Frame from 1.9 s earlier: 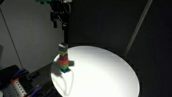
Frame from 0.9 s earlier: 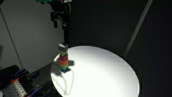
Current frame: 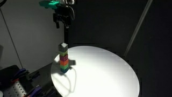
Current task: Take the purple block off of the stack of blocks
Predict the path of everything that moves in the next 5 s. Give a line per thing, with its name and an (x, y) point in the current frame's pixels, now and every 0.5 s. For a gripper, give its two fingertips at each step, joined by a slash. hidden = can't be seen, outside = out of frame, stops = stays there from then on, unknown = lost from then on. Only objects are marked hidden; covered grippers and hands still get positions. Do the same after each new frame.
gripper: (66, 31)/(58, 29) (66, 34)/(58, 31) (67, 36)/(58, 33) (67, 38)/(58, 35) (67, 40)/(58, 37) (67, 43)/(58, 40) (67, 45)/(58, 41) (67, 46)/(59, 43) (68, 48)/(59, 44) (66, 49)/(61, 47) (66, 47)/(61, 45)

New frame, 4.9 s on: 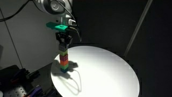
gray block: (63, 47) (64, 44) (66, 45) (69, 47) (71, 50) (70, 55) (69, 57) (69, 58) (70, 59) (71, 61) (73, 65)
gripper: (66, 48)/(61, 46) (67, 45)/(62, 43) (69, 45)/(64, 43) (72, 47)/(67, 45) (73, 51)/(68, 49) (72, 55)/(67, 53) (72, 59)/(67, 57) (72, 59)/(67, 57) (72, 59)/(67, 57) (73, 61)/(68, 59) (76, 65)/(72, 62)

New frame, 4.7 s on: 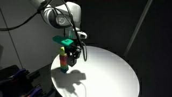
gray block: (71, 62) (74, 67) (76, 72) (77, 78) (79, 83) (80, 87) (81, 89) (82, 91) stops
gripper: (74, 62)/(69, 60) (77, 67)/(73, 64) (78, 73)/(74, 69) (79, 79)/(75, 75) (81, 84)/(76, 80) (82, 89)/(78, 84) (83, 91)/(79, 86) (84, 93)/(80, 88) (84, 94)/(80, 89) (84, 94)/(80, 89) (86, 95)/(79, 86)

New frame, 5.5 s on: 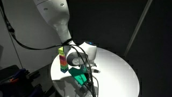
gripper: (87, 92)/(80, 84) (86, 87)/(78, 79) (81, 83)/(74, 75) (75, 77)/(67, 69) (71, 69)/(62, 62) (69, 60)/(60, 54) (67, 54)/(60, 48) (66, 47)/(60, 43) (64, 39)/(57, 36) (56, 35)/(48, 32) (52, 33)/(44, 30)

